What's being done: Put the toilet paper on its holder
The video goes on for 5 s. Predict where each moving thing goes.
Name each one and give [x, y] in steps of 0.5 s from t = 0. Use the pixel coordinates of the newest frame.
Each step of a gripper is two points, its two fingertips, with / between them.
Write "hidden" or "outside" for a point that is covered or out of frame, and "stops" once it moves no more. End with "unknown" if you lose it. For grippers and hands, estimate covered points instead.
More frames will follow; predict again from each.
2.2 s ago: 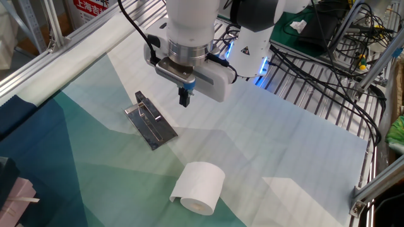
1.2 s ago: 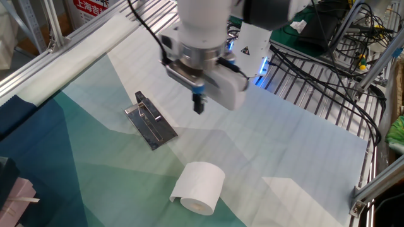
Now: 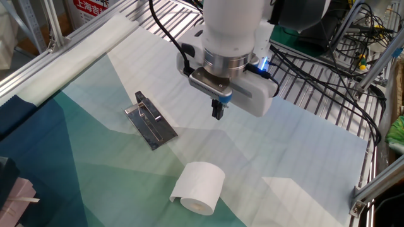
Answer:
gripper: [217, 117]/[217, 117] [216, 118]/[216, 118] [216, 117]/[216, 117] [217, 117]/[217, 117] [216, 120]/[216, 120] [217, 140]/[217, 140] [214, 152]/[214, 152] [210, 159]/[210, 159] stops

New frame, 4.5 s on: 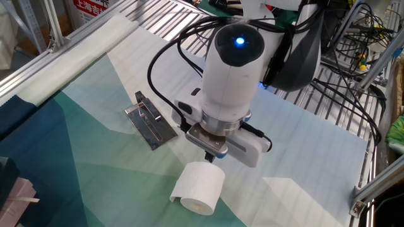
gripper: [209, 159]/[209, 159] [210, 159]/[210, 159] [210, 160]/[210, 160] [211, 170]/[211, 170] [211, 177]/[211, 177] [206, 178]/[206, 178] [204, 180]/[204, 180] [205, 180]/[205, 180] [205, 180]/[205, 180] [205, 180]/[205, 180] [192, 172]/[217, 187]

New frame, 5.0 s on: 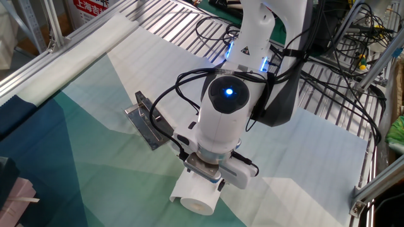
white toilet paper roll: [199, 188] [199, 188] [199, 189] [199, 189] [200, 190] [201, 190] [202, 191] [202, 192] [205, 189] [209, 184] [212, 179]
gripper: [202, 178]/[208, 182] [192, 175]/[220, 190] [193, 182]/[221, 194] [191, 183]/[219, 196] [193, 185]/[221, 198] [194, 184]/[221, 199] [194, 184]/[221, 199] [194, 184]/[221, 199] [201, 183]/[220, 195] [206, 174]/[223, 189] [210, 169]/[224, 187]

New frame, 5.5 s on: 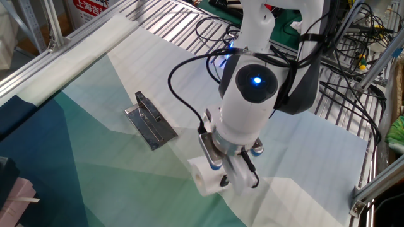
white toilet paper roll: [214, 173] [215, 169] [218, 164] [217, 163] [213, 162] [207, 160] [205, 160] [205, 160] [205, 160] [206, 159] [205, 157]
gripper: [213, 164]/[223, 183] [216, 159]/[221, 179] [218, 156]/[219, 176] [218, 155]/[218, 175] [215, 153]/[210, 171] [209, 152]/[201, 168] [208, 152]/[199, 168] [209, 152]/[199, 167] [210, 151]/[199, 166] [210, 149]/[199, 163] [209, 148]/[197, 162]

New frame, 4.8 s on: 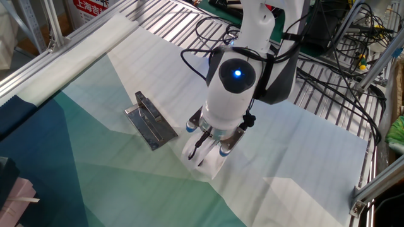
white toilet paper roll: [206, 158] [203, 155] [197, 149] [188, 144] [182, 140] [177, 135] [174, 132] stops
gripper: [210, 149]/[198, 163] [208, 147]/[196, 161] [201, 141]/[189, 154] [191, 135]/[179, 148] [187, 132]/[174, 144] [181, 126]/[167, 137] [179, 124]/[164, 134] stops

